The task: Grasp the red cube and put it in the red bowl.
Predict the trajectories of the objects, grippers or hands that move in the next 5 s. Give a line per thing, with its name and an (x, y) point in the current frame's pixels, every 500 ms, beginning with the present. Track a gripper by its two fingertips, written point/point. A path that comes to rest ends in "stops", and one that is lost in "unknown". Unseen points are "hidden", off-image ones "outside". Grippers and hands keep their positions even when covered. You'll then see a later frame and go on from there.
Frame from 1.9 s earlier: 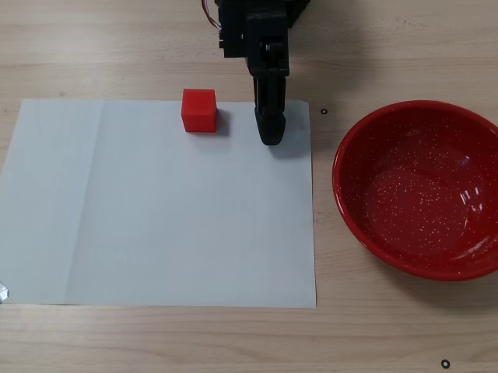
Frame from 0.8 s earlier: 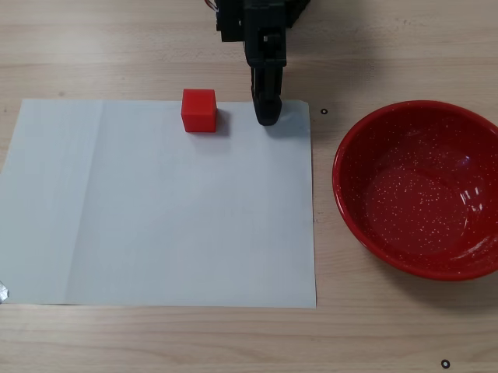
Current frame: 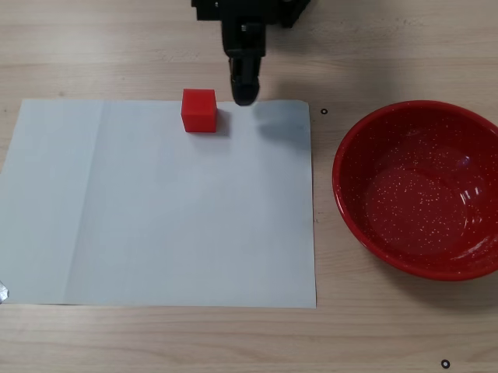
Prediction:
black robot gripper: (245, 104)/(245, 99) (219, 89)/(220, 84) (208, 91)/(211, 74) (202, 113)/(205, 68) (194, 142)/(200, 68) (190, 162)/(197, 80) (201, 171)/(202, 89) (200, 173)/(203, 92) (200, 175)/(203, 94) (198, 173)/(203, 98) (194, 162)/(200, 107)

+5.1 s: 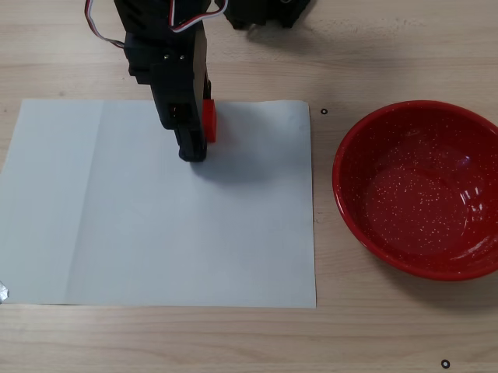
red cube: (199, 121) (198, 120) (198, 110) (272, 119) (386, 139) (450, 174) (437, 182) (427, 181) stops
black robot gripper: (193, 159)/(200, 109) (195, 151)/(199, 108) (192, 143)/(199, 93) (279, 154)/(267, 103) (408, 170)/(365, 129) (477, 201)/(421, 172) (469, 206)/(413, 178) (455, 192)/(413, 169) (381, 167)/(363, 152) (281, 150)/(275, 140) (257, 145)/(255, 138)

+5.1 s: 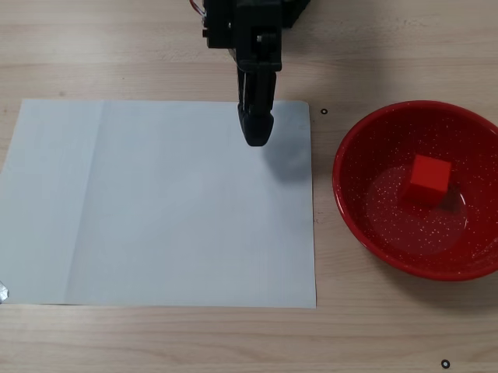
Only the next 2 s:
black robot gripper: (257, 145)/(255, 138) (261, 145)/(260, 138) (266, 145)/(265, 139) stops

